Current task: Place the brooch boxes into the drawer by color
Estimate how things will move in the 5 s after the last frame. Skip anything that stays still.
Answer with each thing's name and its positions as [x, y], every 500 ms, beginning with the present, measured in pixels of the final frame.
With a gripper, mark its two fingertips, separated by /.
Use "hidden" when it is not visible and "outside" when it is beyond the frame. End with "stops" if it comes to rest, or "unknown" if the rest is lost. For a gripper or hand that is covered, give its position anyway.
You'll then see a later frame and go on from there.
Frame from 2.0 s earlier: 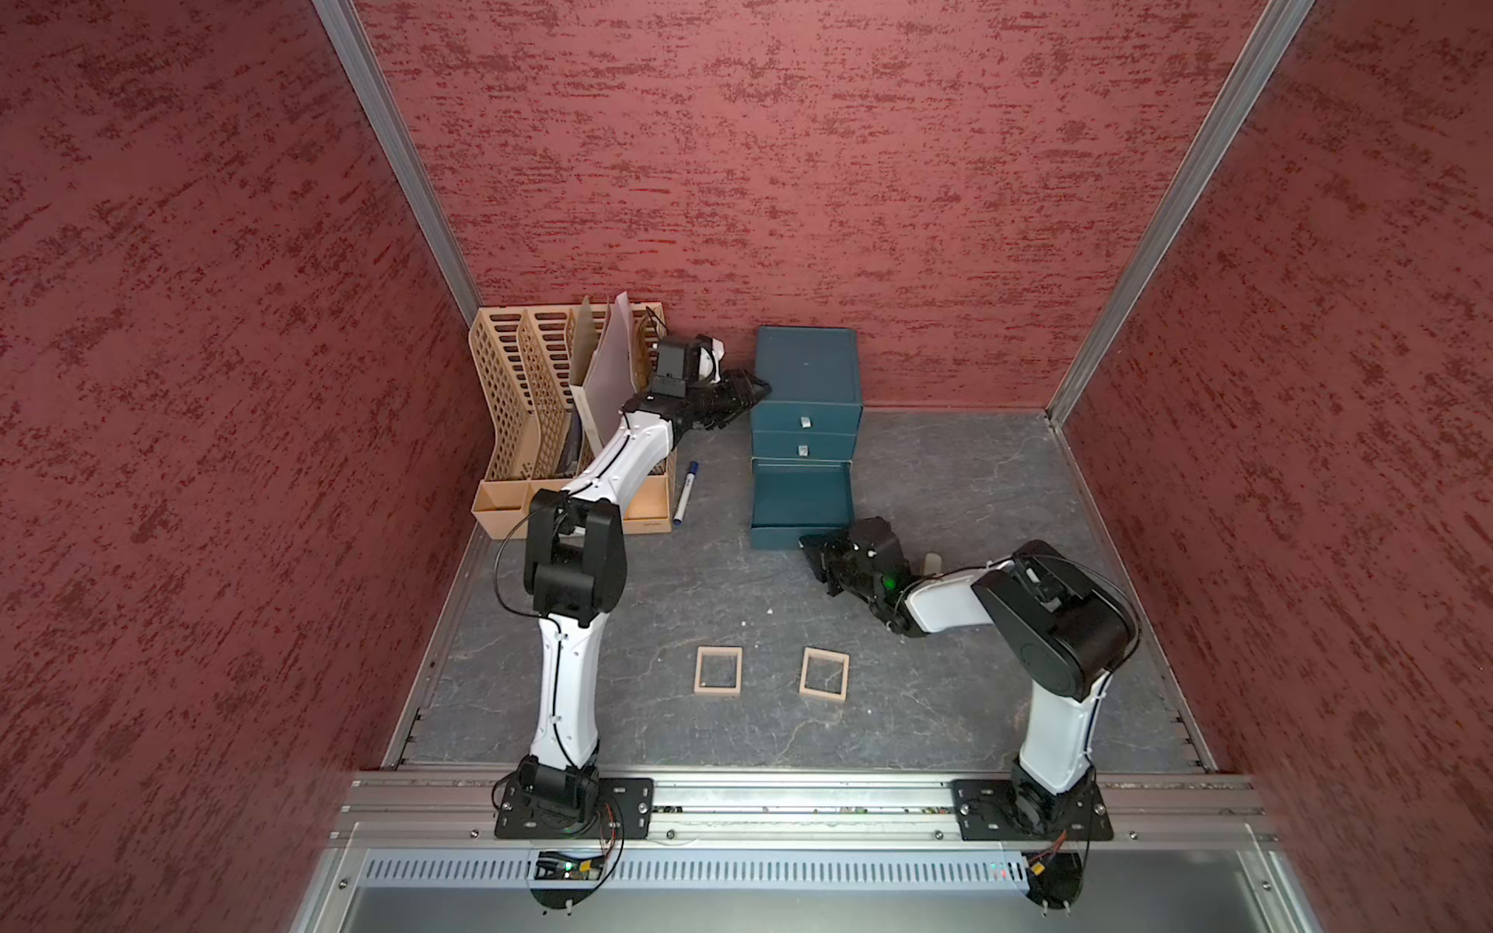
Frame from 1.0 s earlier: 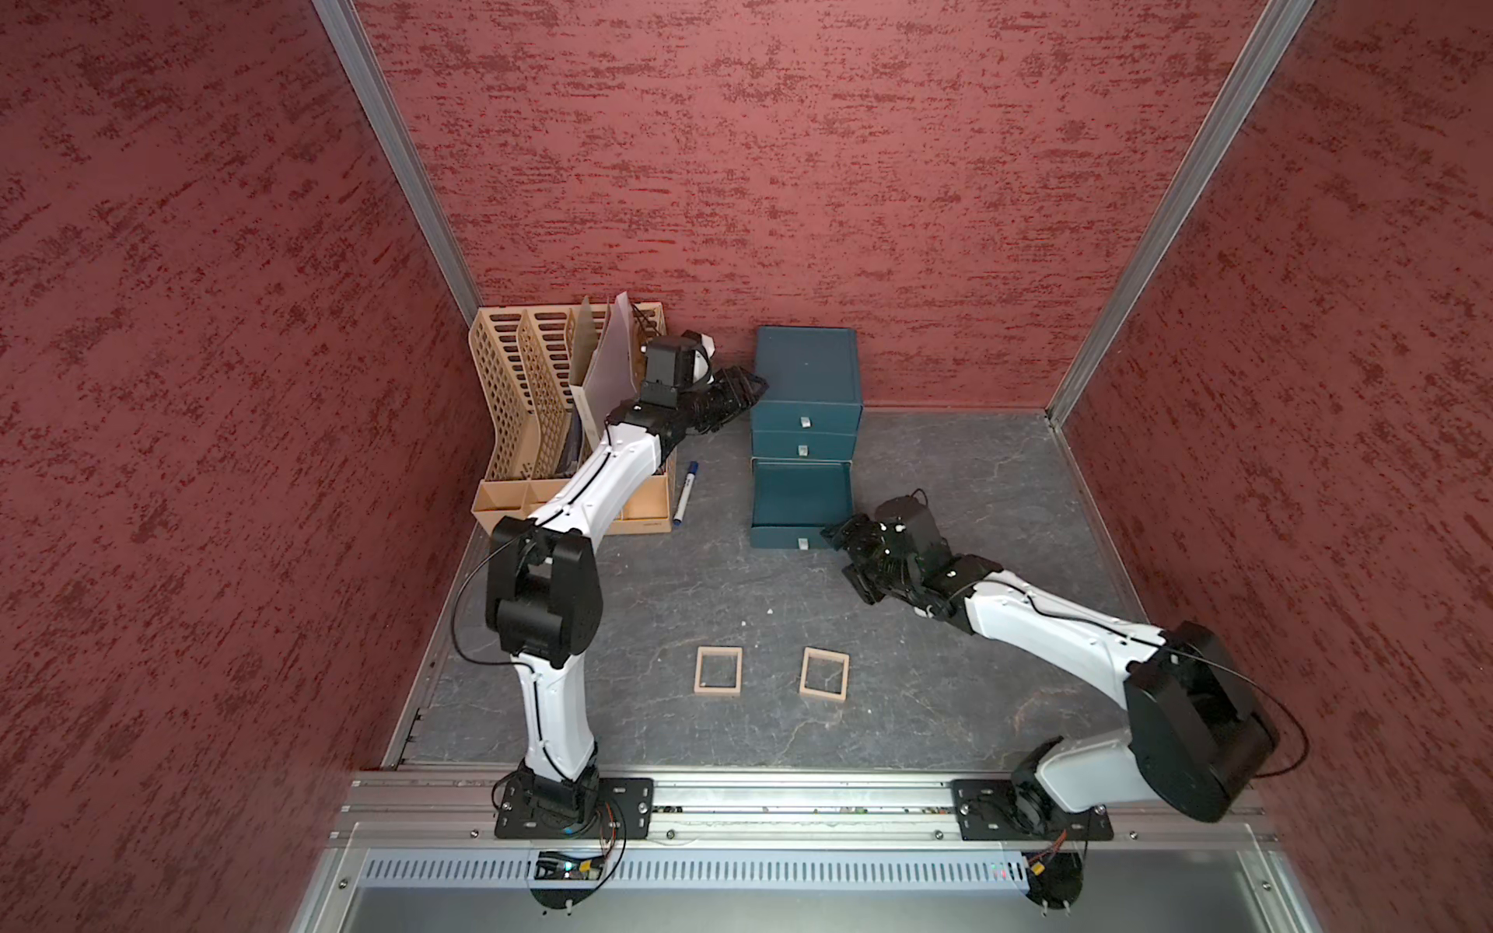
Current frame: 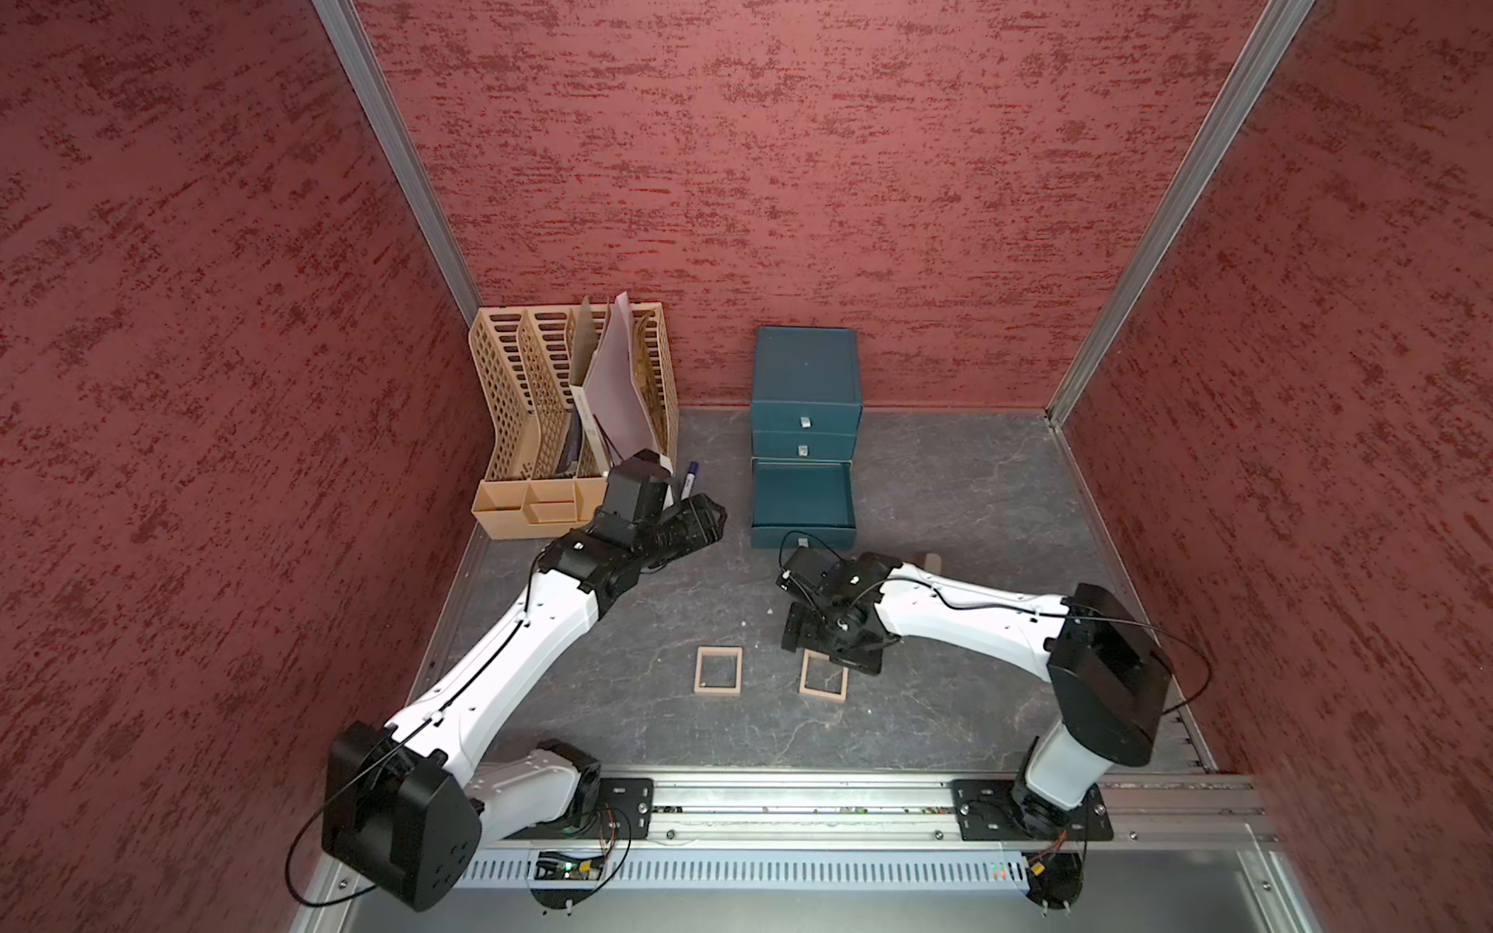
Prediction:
beige square brooch box: [824, 674] [824, 677] [824, 679] [821, 667] [813, 624] [793, 560] [788, 499] [786, 485] [783, 487] [781, 492] [781, 501]
robot's right gripper: [794, 646]/[852, 662] [798, 655]/[856, 669] [796, 665]/[852, 675] [802, 675]/[845, 683] [798, 641]/[842, 644] [769, 556]/[814, 554] [767, 496]/[810, 495] [769, 483]/[809, 481] [765, 482]/[803, 482] [766, 488]/[802, 491] [766, 499]/[802, 502]

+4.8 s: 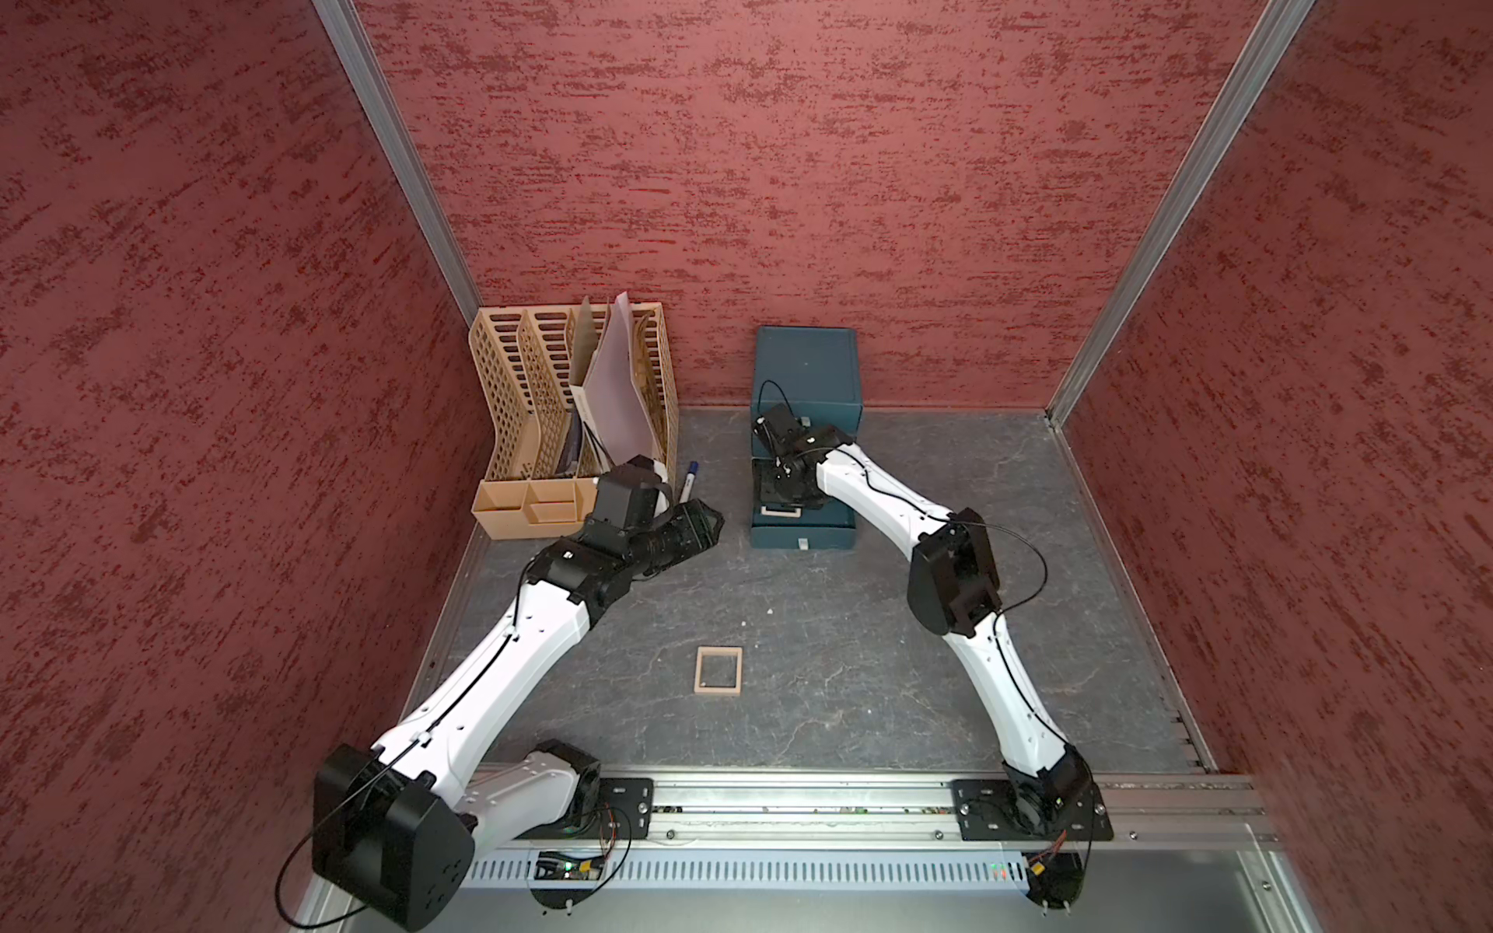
robot's left gripper: [691, 535]/[722, 520] [691, 535]/[722, 520] [691, 534]/[723, 518] [692, 534]/[723, 518] [693, 534]/[725, 519] [695, 535]/[726, 520] [693, 534]/[725, 518] [668, 534]/[697, 516] [648, 534]/[675, 513] [628, 540]/[652, 516] [620, 541]/[644, 516]
robot's right gripper: [766, 494]/[802, 497] [766, 502]/[802, 505] [766, 503]/[801, 506] [772, 508]/[807, 511] [767, 507]/[810, 511] [762, 462]/[808, 468] [761, 470]/[808, 474] [742, 557]/[787, 544] [723, 641]/[761, 598] [721, 657]/[745, 601] [723, 688]/[727, 627]

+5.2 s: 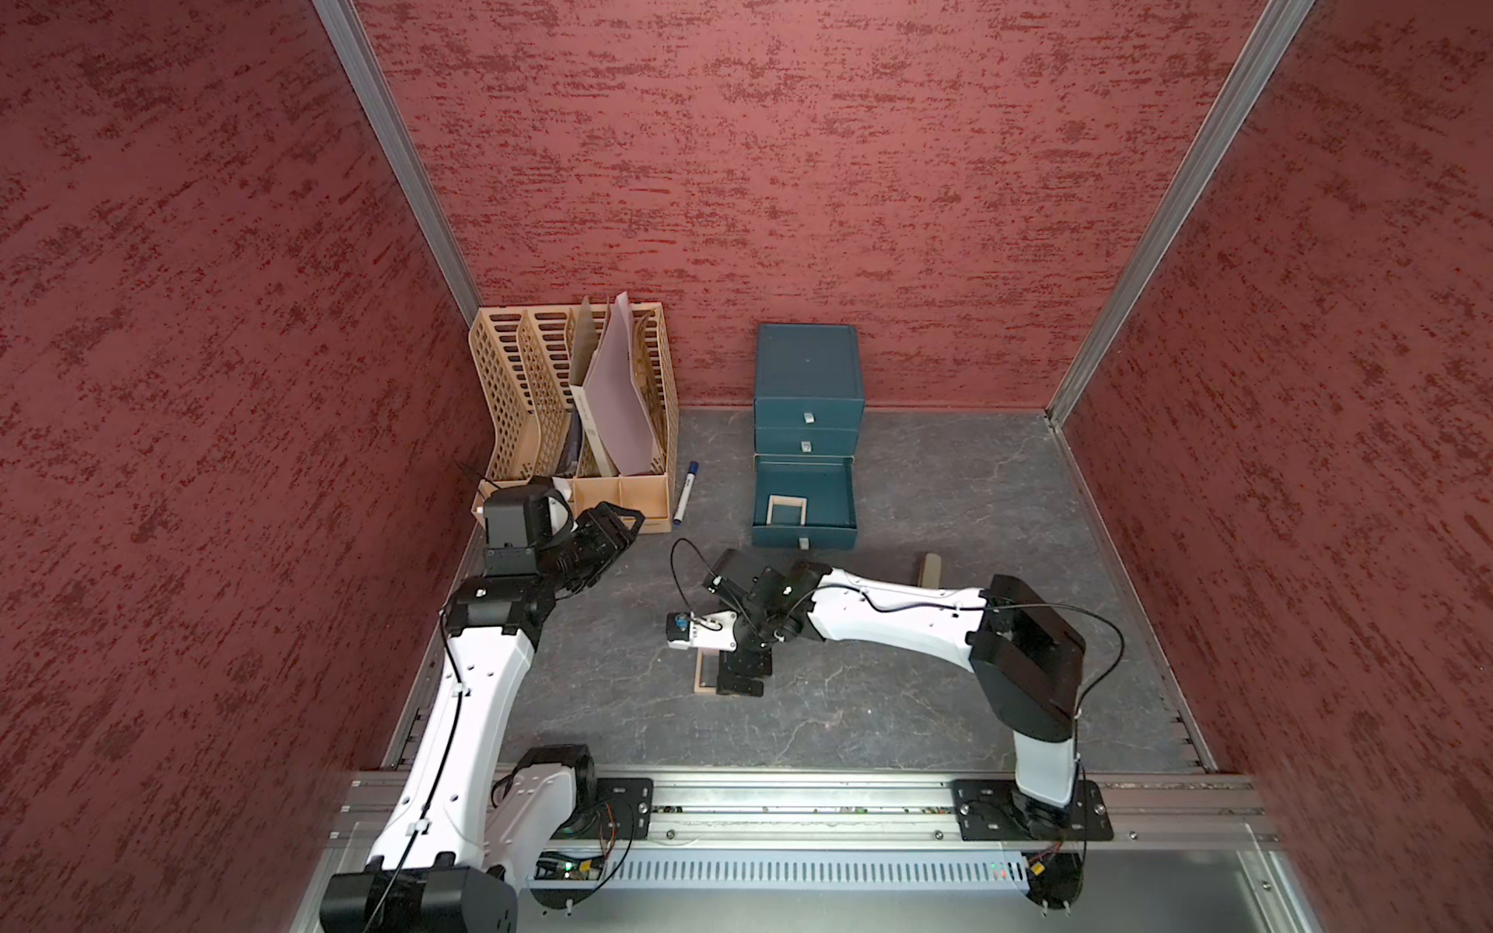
beige square brooch box: [719, 669] [719, 669] [719, 669] [719, 669] [718, 667] [721, 650] [744, 577] [792, 510] [817, 491] stops
robot's left gripper: [618, 542]/[642, 517] [614, 542]/[637, 516] [614, 541]/[637, 515] [614, 541]/[636, 515] [614, 540]/[636, 515] [610, 540]/[634, 514] [610, 540]/[634, 515] [638, 543]/[665, 521] stops
robot's right gripper: [720, 694]/[720, 634] [714, 700]/[713, 640] [719, 704]/[719, 644] [718, 697]/[720, 647] [718, 694]/[722, 650] [711, 677]/[722, 632] [728, 606]/[756, 572] [775, 496]/[816, 488] [805, 484]/[846, 488] [814, 487]/[853, 492] [815, 495]/[853, 499]

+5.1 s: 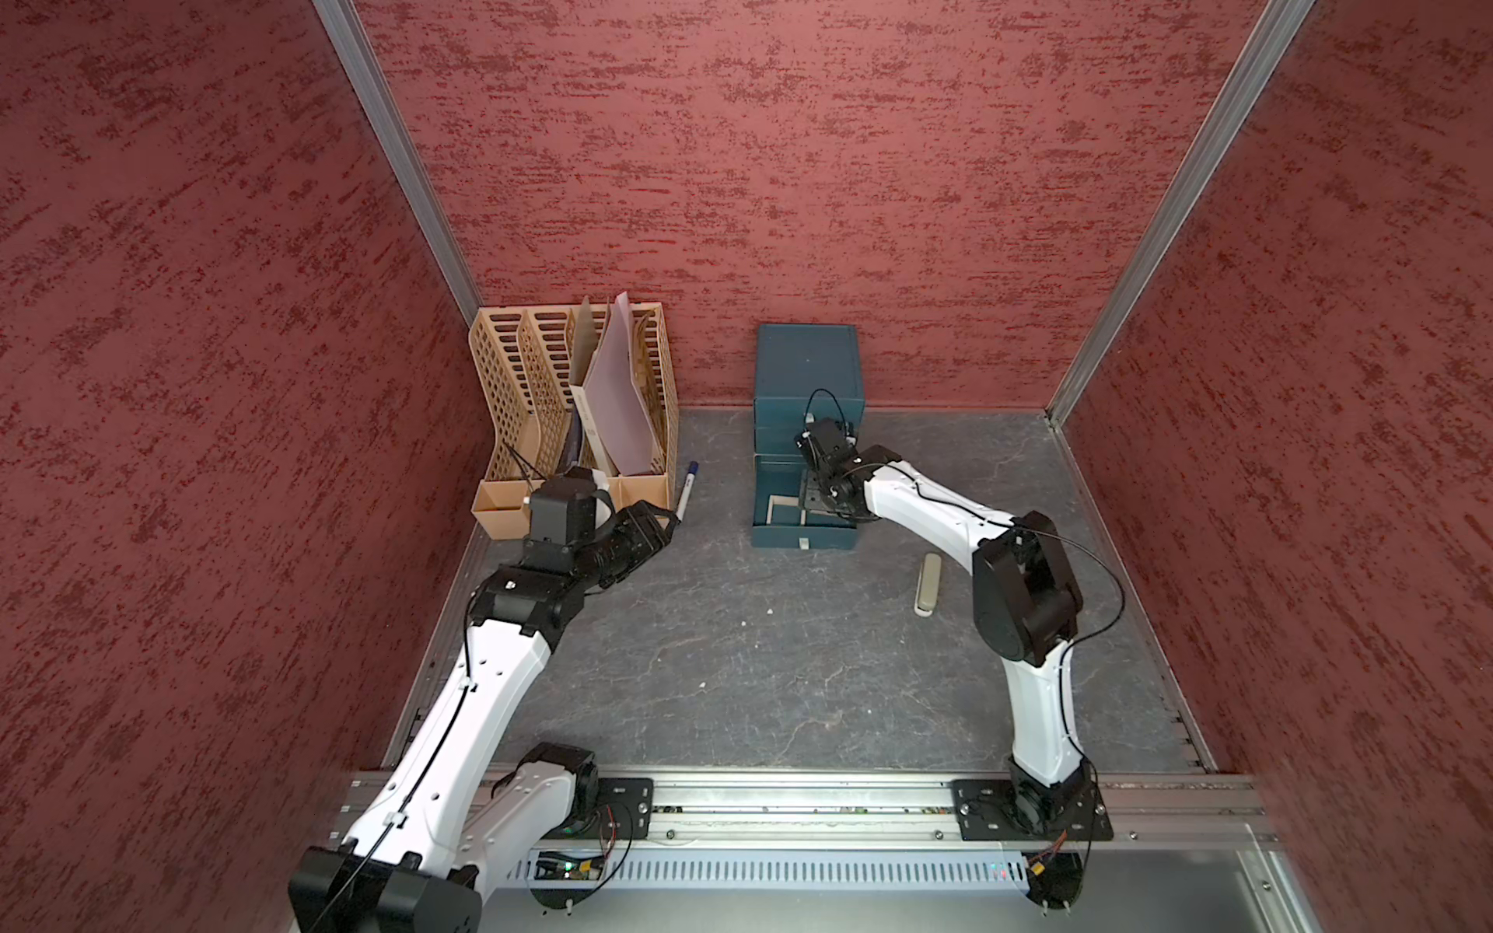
robot's left gripper: [648, 539]/[676, 517] [648, 537]/[676, 515] [649, 537]/[677, 516] [649, 537]/[677, 516] [650, 536]/[678, 515] [650, 534]/[678, 512] [651, 534]/[679, 512] [663, 526]/[692, 504] [708, 454]/[733, 436] [736, 408]/[759, 391] [749, 398]/[771, 383]
robot's right gripper: [814, 493]/[852, 497] [813, 504]/[851, 507] [811, 505]/[848, 507] [811, 502]/[848, 503] [813, 509]/[849, 508] [807, 514]/[845, 514] [803, 501]/[845, 501] [810, 471]/[853, 477] [818, 497]/[850, 509] [827, 527]/[855, 543] [820, 560]/[842, 582]

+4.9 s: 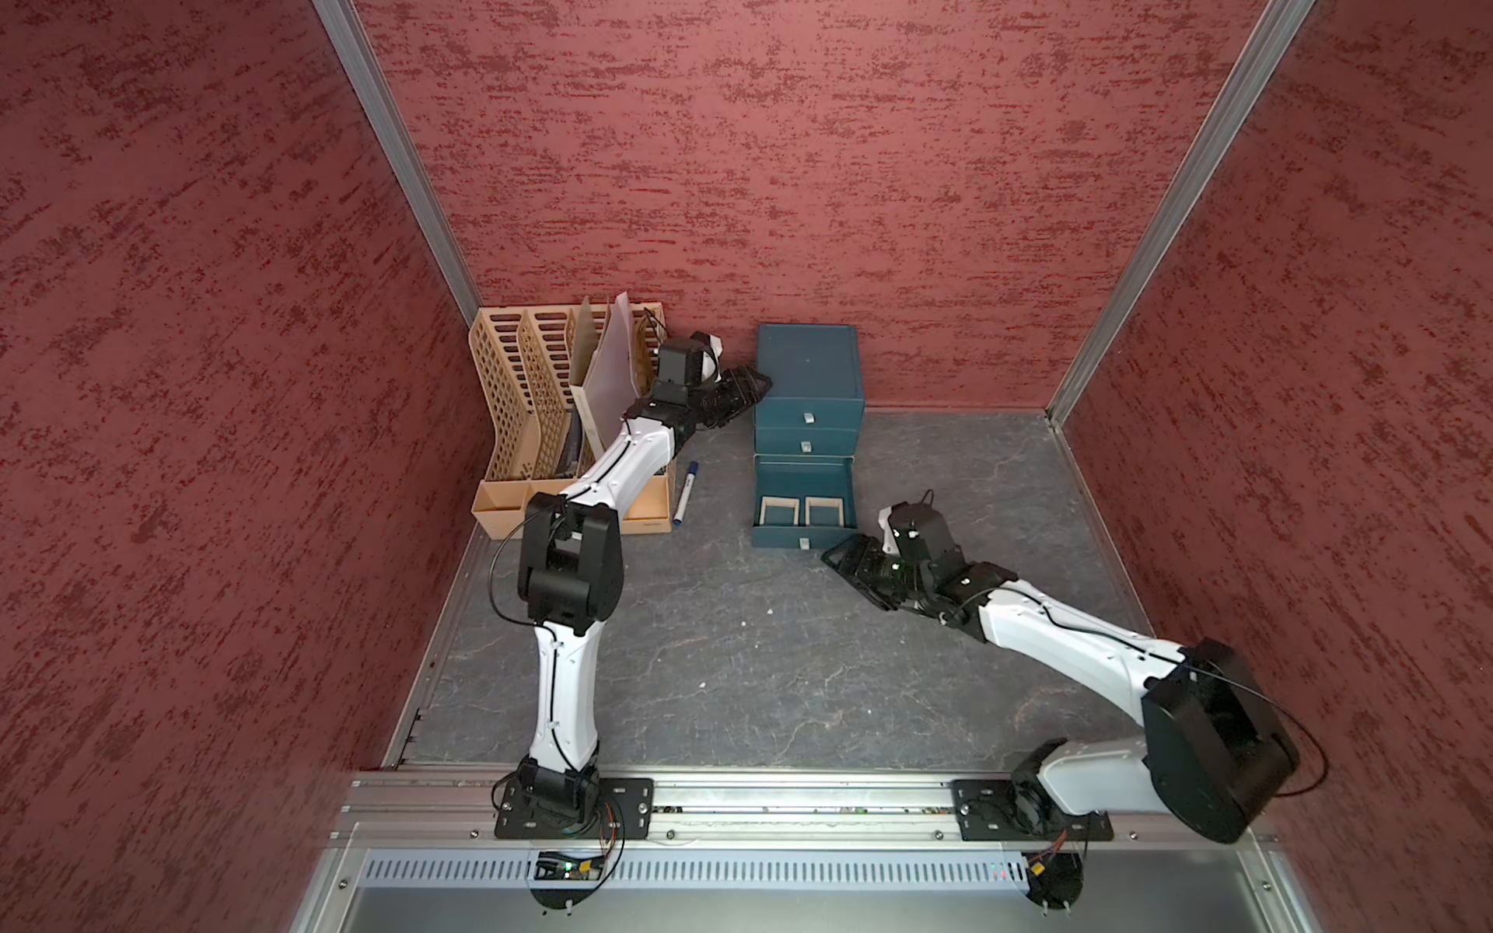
beige square brooch box: [779, 511] [779, 511] [779, 511] [779, 511] [779, 511] [779, 507] [777, 495] [780, 479] [783, 463] hidden hidden
beige square brooch box: [824, 511] [824, 511] [824, 511] [824, 511] [824, 511] [824, 507] [822, 495] [823, 479] [825, 463] hidden hidden
teal drawer: [802, 504] [802, 504] [802, 504] [802, 504] [802, 504] [804, 500] [801, 488] [802, 474] [804, 460] [805, 453] [805, 447]
robot's right gripper: [822, 557]/[846, 578] [815, 558]/[828, 580] [816, 548]/[820, 565] [812, 538]/[813, 553] [808, 536]/[808, 545] [809, 538]/[809, 539] [804, 520]/[804, 521] [807, 500]/[807, 501] [810, 486]/[810, 486] [808, 475]/[808, 476] [808, 471]/[808, 471]

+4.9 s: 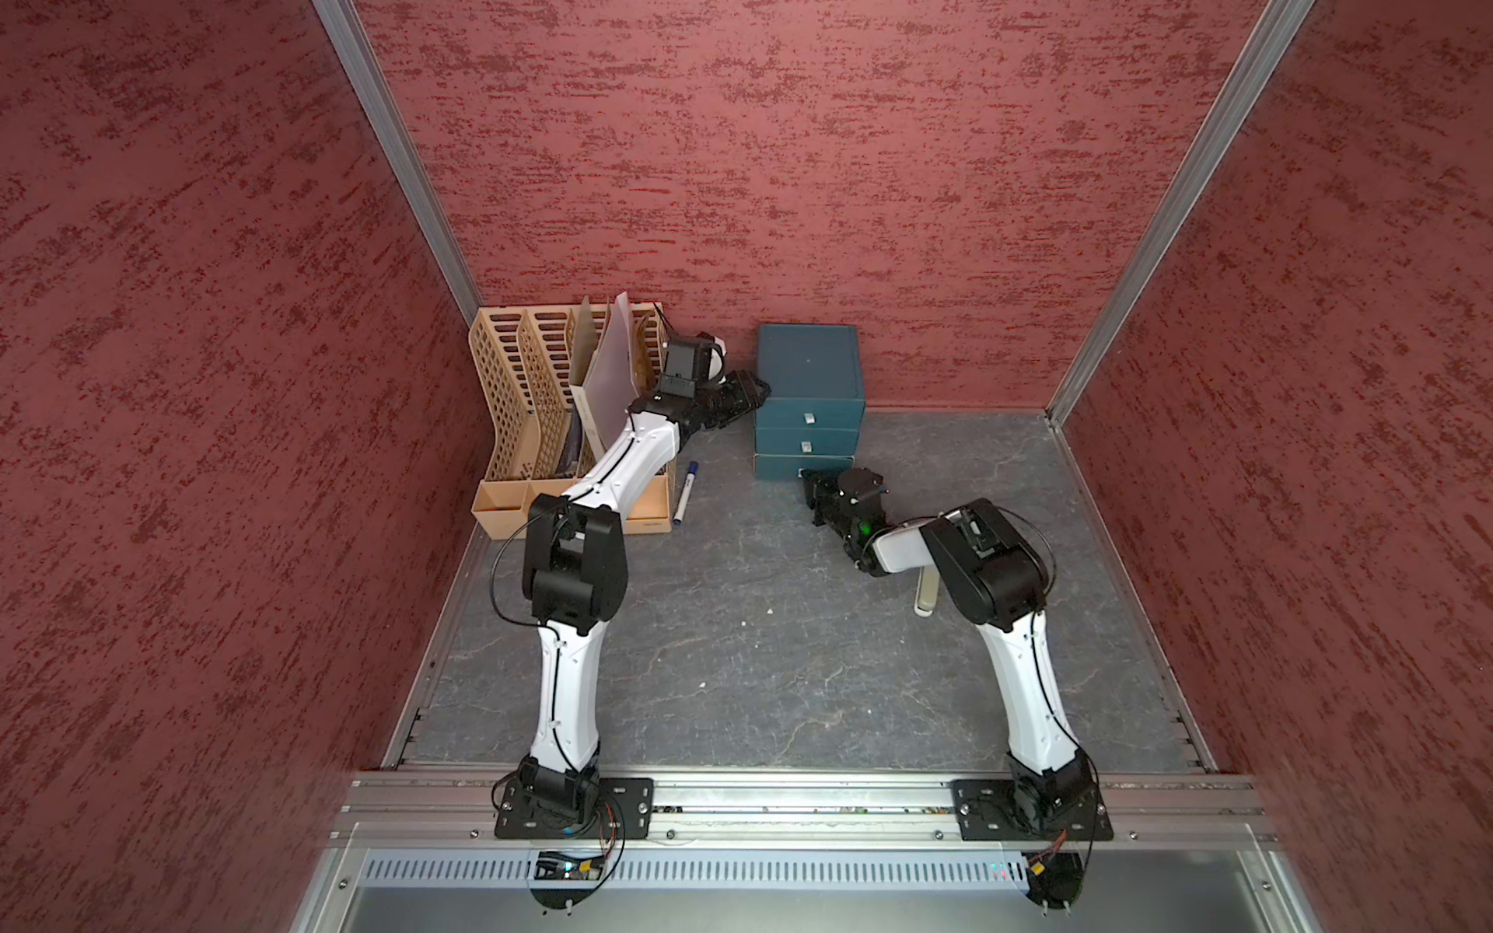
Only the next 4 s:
robot's left gripper: [748, 403]/[770, 391] [748, 403]/[770, 390] [746, 403]/[774, 386] [724, 384]/[761, 362] [639, 455]/[692, 432] [564, 529]/[630, 518] [558, 532]/[615, 519] [575, 528]/[630, 521] [580, 519]/[634, 513]
robot's right gripper: [808, 471]/[808, 471] [810, 467]/[809, 480] [823, 465]/[821, 488] [873, 462]/[883, 492] [965, 449]/[1018, 473] [978, 501]/[1046, 513] [970, 529]/[1031, 538] [953, 539]/[1009, 542] [957, 511]/[1012, 516]

